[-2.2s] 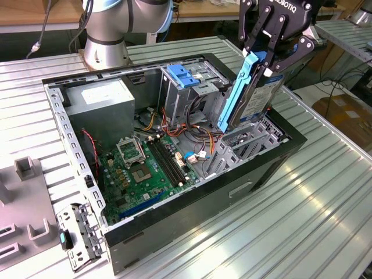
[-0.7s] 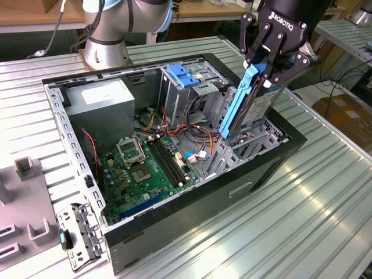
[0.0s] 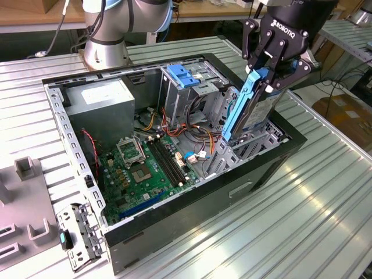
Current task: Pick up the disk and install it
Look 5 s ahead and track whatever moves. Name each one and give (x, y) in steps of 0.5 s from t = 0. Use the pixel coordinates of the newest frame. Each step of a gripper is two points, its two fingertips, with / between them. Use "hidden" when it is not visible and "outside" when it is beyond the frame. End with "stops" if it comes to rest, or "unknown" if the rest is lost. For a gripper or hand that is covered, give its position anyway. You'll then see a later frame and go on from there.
hard disk in blue caddy: (257, 104) (257, 105) (257, 108) (255, 111) (254, 115) (252, 118) (251, 122) (249, 125) (248, 128) (246, 132) (244, 136)
gripper: (250, 88)/(260, 98) (250, 90)/(261, 100) (251, 91)/(261, 102) (250, 94)/(260, 104) (248, 98)/(258, 109) (245, 104)/(255, 114) (244, 108)/(253, 118) (242, 112)/(251, 122) (240, 118)/(249, 128) (238, 123)/(247, 133) (238, 123)/(247, 133)

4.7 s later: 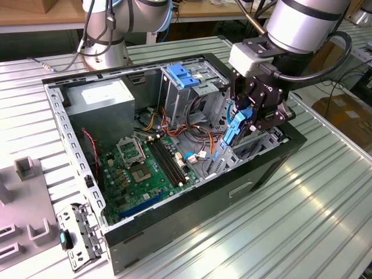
hard disk in blue caddy: (245, 134) (244, 137) (240, 145) (237, 151) stops
gripper: (238, 123)/(247, 133) (238, 123)/(247, 133) (238, 122)/(248, 134) (235, 124)/(248, 138) (237, 129)/(243, 136) (240, 133)/(240, 133) (240, 133)/(240, 133) (240, 133)/(240, 133) (240, 133)/(240, 133) (244, 131)/(245, 131) (251, 128)/(252, 128)

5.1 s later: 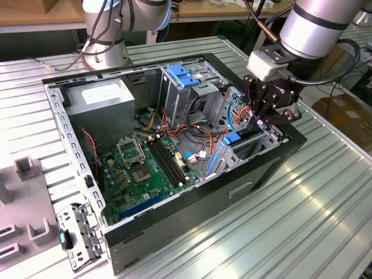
gripper: (252, 128)/(252, 128) (255, 125)/(255, 125) (257, 122)/(257, 122) (263, 120)/(263, 120) (270, 116)/(270, 116) (270, 115)/(270, 115) (271, 113)/(271, 113) (269, 109)/(269, 109) (269, 108)/(269, 108) (270, 108)/(271, 108) (272, 107)/(272, 107)

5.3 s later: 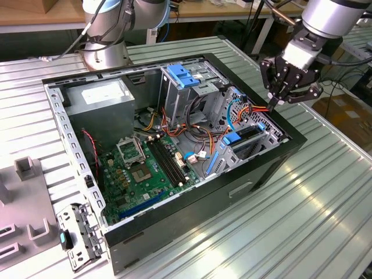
gripper: (272, 107)/(272, 107) (272, 107)/(272, 107) (272, 106)/(272, 106) (273, 104)/(273, 104) (271, 103)/(274, 104) (269, 103)/(275, 105) (266, 103)/(278, 106) (266, 104)/(277, 107) (271, 107)/(274, 107) stops

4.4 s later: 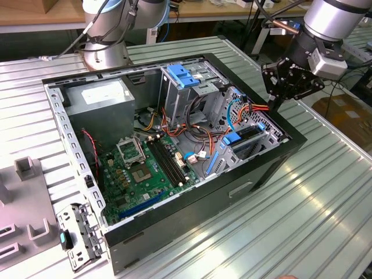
multicoloured SATA power cable: (253, 108) (253, 108) (252, 108) (251, 109) (250, 109) (249, 109) (248, 109) (247, 110) stops
gripper: (272, 106)/(275, 106) (272, 106)/(275, 106) (271, 106)/(274, 107) (268, 107)/(271, 108) (269, 108)/(272, 109) (266, 109)/(269, 110) (266, 109)/(268, 110) (266, 109)/(269, 111) (266, 110)/(268, 111) (261, 112)/(264, 113) (260, 112)/(263, 114)

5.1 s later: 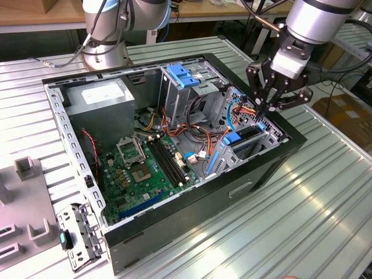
multicoloured SATA power cable: (245, 110) (244, 112) (243, 112) (243, 113) (243, 115) (243, 115) (242, 115) stops
gripper: (261, 112)/(263, 114) (260, 113)/(263, 114) (257, 115)/(260, 116) (257, 116)/(259, 118) (256, 118)/(258, 120) (256, 120)/(258, 122) (253, 120)/(255, 122) (252, 121)/(254, 123) stops

